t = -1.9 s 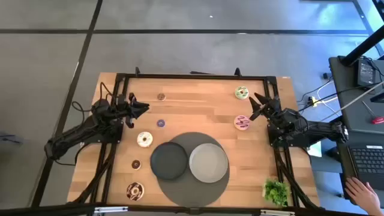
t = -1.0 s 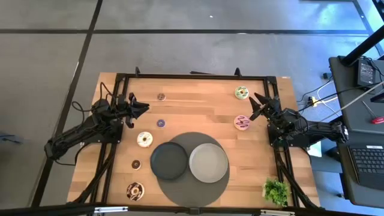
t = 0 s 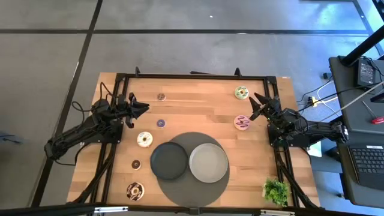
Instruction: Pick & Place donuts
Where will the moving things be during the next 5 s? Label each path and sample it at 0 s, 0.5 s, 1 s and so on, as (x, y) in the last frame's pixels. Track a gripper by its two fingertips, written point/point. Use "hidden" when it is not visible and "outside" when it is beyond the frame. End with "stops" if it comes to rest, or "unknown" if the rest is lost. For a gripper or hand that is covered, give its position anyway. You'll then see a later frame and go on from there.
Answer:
robot's left gripper: (150, 106)/(149, 108) (150, 106)/(149, 108) (150, 106)/(149, 108) (149, 102)/(149, 104) (146, 94)/(146, 95) (145, 93)/(146, 96) (145, 92)/(145, 96) (138, 113)/(143, 117) (136, 128)/(142, 132) (137, 134)/(144, 137) (137, 136)/(143, 139)

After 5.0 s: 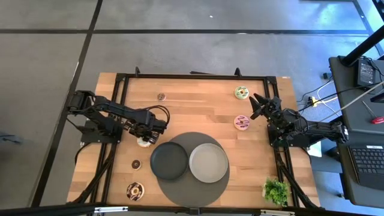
white sprinkled donut: (145, 139) (145, 139) (152, 133) (173, 134) (166, 152) (163, 154) stops
robot's left gripper: (137, 136)/(143, 139) (140, 136)/(142, 137) (146, 131)/(148, 132) (171, 130)/(172, 132) (163, 148)/(164, 150) (161, 148)/(162, 150) (159, 147)/(160, 151) (157, 147)/(159, 152) (161, 132)/(165, 137) (156, 108)/(161, 111) (158, 112)/(163, 114)

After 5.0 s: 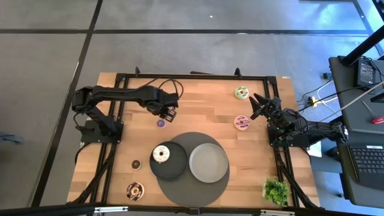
small purple donut: (161, 123) (161, 123) (161, 123) (161, 123) (161, 122) (186, 124) (206, 145) hidden hidden hidden (210, 158)
robot's left gripper: (158, 112)/(163, 114) (156, 121)/(160, 123) (157, 121)/(160, 121) (156, 124)/(160, 125) (157, 124)/(159, 124) (185, 121)/(186, 121) (205, 145)/(205, 146) (206, 157)/(206, 157) (207, 157)/(207, 158) (207, 156)/(208, 157) (200, 151)/(202, 154)

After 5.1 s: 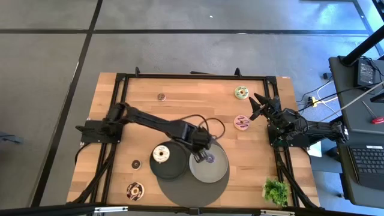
robot's left gripper: (196, 145)/(198, 148) (157, 143)/(161, 146) (132, 160)/(136, 161) (130, 162)/(135, 162) (131, 163)/(135, 163) (134, 163)/(138, 164) (134, 164)/(134, 164) (158, 149)/(158, 149) (199, 151)/(199, 151) (198, 159)/(198, 159) (199, 161)/(199, 162)

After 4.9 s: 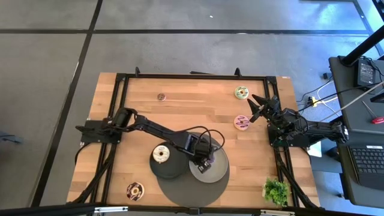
pink drizzled donut: (242, 122) (242, 122) (242, 122) (242, 122) (242, 122) (242, 122) (242, 122) (239, 120) (229, 116) (213, 112) (200, 109)
robot's left gripper: (199, 160)/(200, 160) (200, 162)/(200, 162) (200, 161)/(201, 163) (199, 159)/(201, 162) (205, 143)/(206, 146) (206, 128)/(207, 132) (197, 129)/(198, 133) (191, 130)/(192, 134) (186, 124)/(187, 128) (190, 112)/(193, 114) (190, 110)/(193, 112)
robot's right gripper: (248, 99)/(252, 95) (248, 99)/(252, 95) (248, 99)/(252, 95) (246, 101)/(250, 97) (247, 108)/(251, 105) (244, 122)/(249, 119) (244, 124)/(249, 122) (245, 123)/(245, 123) (228, 107)/(228, 107) (209, 106)/(209, 106) (204, 108)/(204, 108)

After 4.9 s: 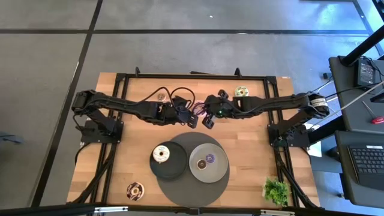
pink drizzled donut: (200, 109) (200, 110) (200, 111) (199, 111) (199, 111) (194, 116) (186, 138) (181, 158) stops
robot's left gripper: (190, 111)/(193, 112) (190, 109)/(196, 112) (190, 110)/(197, 114) (190, 108)/(196, 111) (191, 109)/(194, 110) (192, 109)/(193, 110) (183, 142)/(184, 143) (179, 155)/(179, 156) (178, 153)/(179, 155) (177, 151)/(179, 156) (173, 150)/(176, 154)
robot's right gripper: (204, 108)/(204, 108) (205, 110)/(205, 109) (207, 109)/(207, 109) (203, 110)/(203, 110) (203, 111)/(203, 111) (200, 115)/(202, 111) (211, 106)/(215, 97) stops

